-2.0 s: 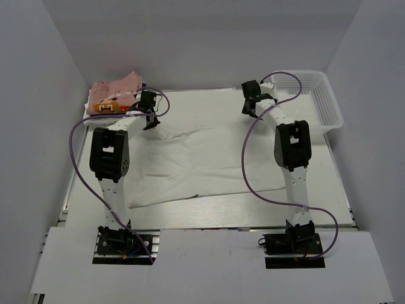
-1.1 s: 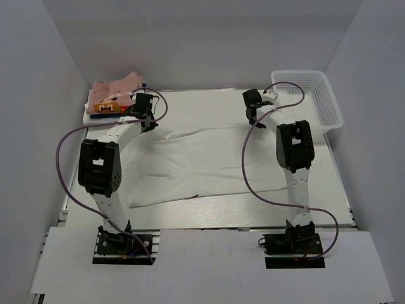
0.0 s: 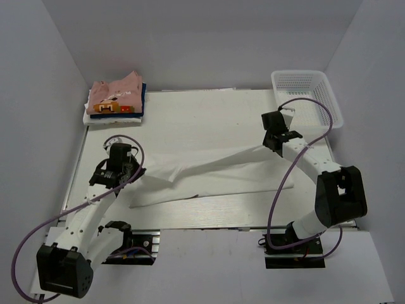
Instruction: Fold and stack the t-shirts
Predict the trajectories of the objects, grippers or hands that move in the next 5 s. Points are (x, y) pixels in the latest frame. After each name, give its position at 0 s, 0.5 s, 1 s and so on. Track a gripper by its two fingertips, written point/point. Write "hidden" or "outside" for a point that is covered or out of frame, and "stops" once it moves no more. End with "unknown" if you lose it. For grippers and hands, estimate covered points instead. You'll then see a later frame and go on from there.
white t-shirt with dark print: (210, 175) (210, 176) (210, 176) (212, 165) (210, 160) (209, 160) (209, 160) (209, 160) (209, 160) (209, 159) (209, 156)
robot's left gripper: (143, 171)/(143, 171) (138, 193)/(154, 179) (147, 180)/(163, 168) (167, 139)/(182, 131) (199, 103)/(212, 97) (201, 99)/(213, 94) (177, 103)/(192, 102) (181, 211)/(196, 208) (185, 228)/(198, 225) (196, 228)/(196, 228) (200, 220)/(200, 220)
robot's right gripper: (274, 142)/(274, 142) (271, 165)/(289, 172) (253, 154)/(272, 159) (243, 168)/(261, 172) (206, 215)/(216, 205) (203, 224)/(210, 208) (217, 201)/(233, 193) (232, 208)/(250, 206) (231, 218)/(248, 216) (235, 222)/(242, 222) (239, 212)/(239, 212)

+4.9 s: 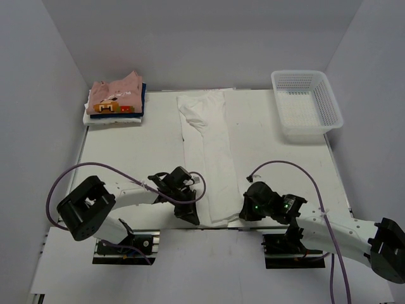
white t-shirt with dark print: (209, 159) (207, 145) (206, 135) (206, 132) (206, 132) (206, 132) (206, 132) (206, 132) (207, 134) (207, 134) (203, 142)
robot's left gripper: (199, 223)/(199, 223) (199, 182)/(199, 182) (191, 146)/(191, 146) (188, 140)/(188, 140) (175, 131)/(192, 125) (175, 170)/(191, 165) (188, 175)/(196, 172) (193, 174)/(193, 174) (181, 168)/(196, 163) (190, 173)/(190, 173) (189, 170)/(189, 170)
robot's right gripper: (240, 215)/(240, 215) (236, 179)/(236, 179) (232, 140)/(232, 140) (226, 128)/(226, 128) (215, 125)/(233, 126) (227, 152)/(244, 154) (227, 163)/(243, 167) (230, 167)/(230, 167) (232, 170)/(232, 170) (232, 169)/(232, 169) (236, 167)/(236, 167)

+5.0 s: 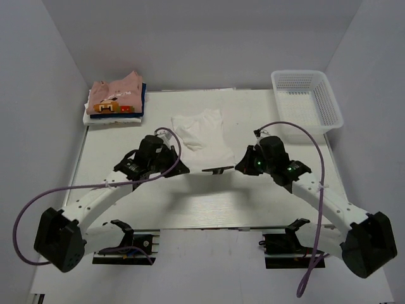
white t-shirt with dark print: (202, 143) (202, 141) (200, 142) (199, 138) (199, 136) (199, 136) (194, 134) (172, 125) (155, 110) (140, 93) (125, 83)
robot's left gripper: (189, 170)/(189, 170) (181, 147)/(181, 147) (175, 124)/(175, 124) (169, 118)/(180, 113) (165, 126)/(182, 122) (177, 137)/(185, 136) (178, 131)/(178, 131) (151, 108)/(151, 108) (139, 83)/(139, 83) (131, 72)/(131, 72) (112, 65)/(112, 65)
robot's right gripper: (236, 167)/(236, 167) (228, 143)/(228, 143) (223, 125)/(223, 125) (213, 112)/(223, 115) (217, 114)/(232, 117) (222, 128)/(237, 132) (229, 131)/(245, 133) (239, 133)/(256, 134) (242, 135)/(260, 136) stops

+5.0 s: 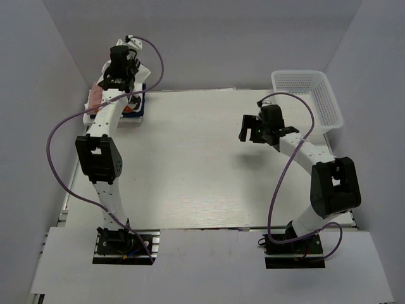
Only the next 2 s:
white t-shirt with dark print: (125, 83) (116, 87) (115, 91) stops
robot's left gripper: (112, 65)/(112, 65) (98, 76)/(98, 76) (79, 84)/(99, 85) (91, 84)/(113, 79) (111, 131)/(128, 121)
robot's right gripper: (240, 136)/(257, 137) (236, 132)/(253, 134) (233, 133)/(250, 134) (238, 137)/(255, 138) (245, 156)/(261, 158)

